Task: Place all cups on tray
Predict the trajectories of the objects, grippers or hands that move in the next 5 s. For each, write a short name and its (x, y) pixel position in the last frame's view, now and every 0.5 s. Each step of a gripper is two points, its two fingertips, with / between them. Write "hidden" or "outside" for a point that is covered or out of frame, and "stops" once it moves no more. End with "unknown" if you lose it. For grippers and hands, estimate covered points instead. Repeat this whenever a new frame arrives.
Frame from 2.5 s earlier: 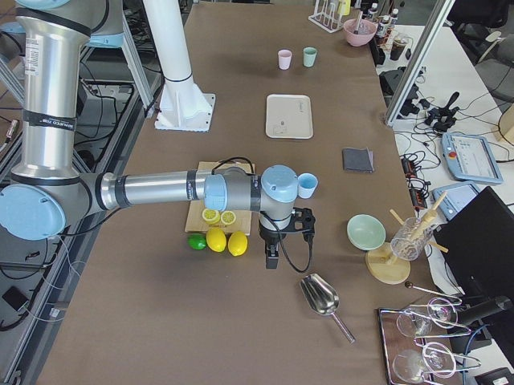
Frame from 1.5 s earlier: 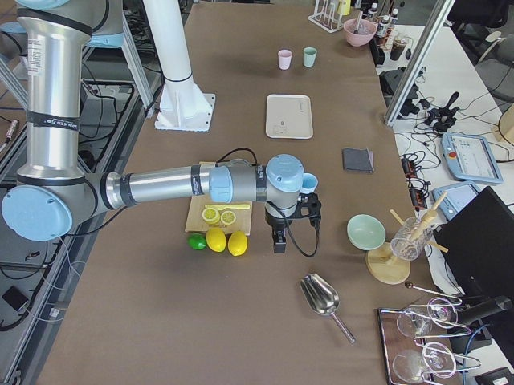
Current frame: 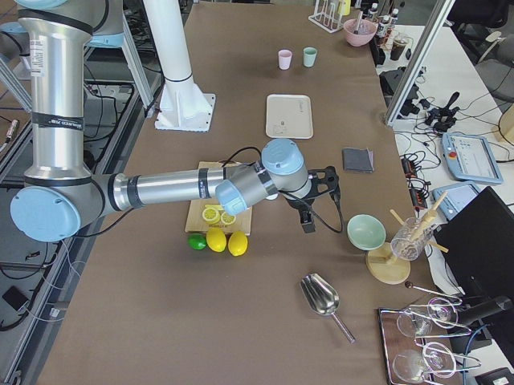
green cup: (310, 57) (310, 57) (310, 57) (310, 57) (309, 57) (311, 59) (314, 65) (309, 75) (303, 85) (300, 93) (302, 94)
robot's left gripper: outside outside/(310, 5) (313, 22)/(309, 29) (312, 40)/(309, 46) (308, 49)/(307, 50) (312, 50)/(312, 50) (312, 59)/(312, 59) (302, 78)/(302, 78) (298, 84)/(298, 84) (302, 80)/(302, 83) (311, 61)/(310, 69)
robot's right gripper: (307, 200)/(312, 227) (323, 173)/(326, 195) (320, 161)/(322, 181) (317, 161)/(319, 181) (317, 162)/(318, 182) (316, 165)/(318, 184) (315, 167)/(317, 186) (314, 170)/(315, 189) (311, 170)/(313, 189) (310, 172)/(311, 191) (307, 178)/(308, 195)

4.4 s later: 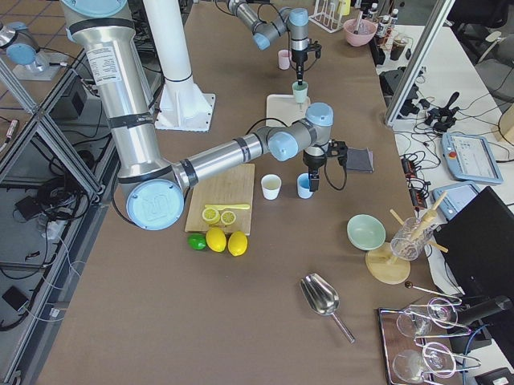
blue cup: (306, 186) (306, 186) (308, 176) (310, 166) (310, 154) (304, 135) (299, 122) (301, 123) stops
robot's left gripper: (299, 84)/(299, 84) (310, 66)/(309, 72) (311, 56)/(310, 63) (313, 53)/(311, 61) (312, 42)/(309, 49) (304, 36)/(300, 44) (302, 34)/(298, 42) (302, 34)/(298, 41) (301, 34)/(297, 41) (297, 36)/(293, 44) (288, 45)/(285, 52)
robot's right gripper: (311, 171)/(312, 190) (308, 176)/(309, 194) (307, 184)/(307, 197) (307, 181)/(307, 184) (310, 155)/(310, 155) (302, 128)/(301, 128) (295, 122)/(295, 122) (301, 126)/(300, 126) (303, 120)/(300, 126) (309, 106)/(304, 121) (306, 112)/(303, 128)

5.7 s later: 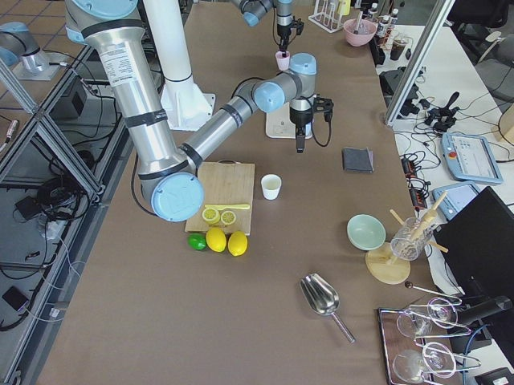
pink cup: (283, 61) (282, 72) (282, 83) (281, 94) (281, 94) (281, 94) (281, 94) hidden hidden hidden hidden
cream white cup: (271, 187) (271, 187) (271, 187) (271, 187) (271, 187) (271, 187) (272, 182) (276, 164) (280, 145) (278, 135) (275, 127)
robot's left gripper: (283, 55)/(283, 56) (286, 58)/(285, 59) (280, 78)/(280, 78) (280, 85)/(280, 86) (288, 67)/(286, 75) (297, 49)/(295, 58) (299, 47)/(296, 55) (303, 40)/(300, 49) (310, 25)/(306, 33) (312, 9)/(307, 17) (311, 7)/(305, 15)
robot's right gripper: (300, 134)/(300, 151) (290, 154)/(290, 172) (286, 163)/(286, 181) (283, 170)/(282, 187) (281, 174)/(281, 192) (272, 176)/(271, 194) (270, 185)/(269, 199) (272, 183)/(272, 184) (278, 148)/(278, 148) (276, 123)/(275, 124) (273, 121)/(273, 122)

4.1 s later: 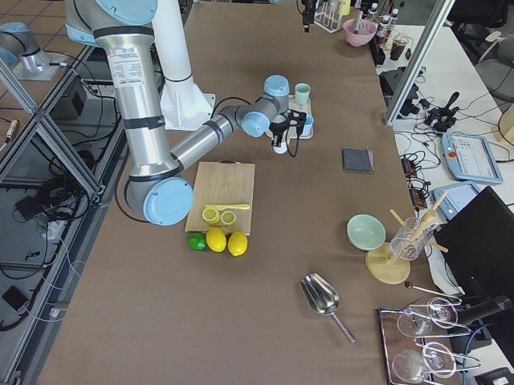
cream white cup: (280, 142) (277, 134) (274, 126) (274, 124) (274, 124) hidden hidden (274, 124) stops
robot's left gripper: (311, 21)/(306, 29) (312, 8)/(306, 16) (311, 7)/(305, 15) (310, 7)/(305, 15) outside/(303, 3) outside outside outside outside stops
robot's right gripper: (279, 141)/(278, 142) (275, 122)/(275, 122) (273, 122)/(273, 122) (277, 114)/(274, 125) (294, 113)/(290, 128) (310, 141)/(311, 160) (307, 192)/(312, 216) (276, 236)/(277, 262) (271, 251)/(271, 279) (273, 255)/(275, 282) (272, 257)/(275, 285)

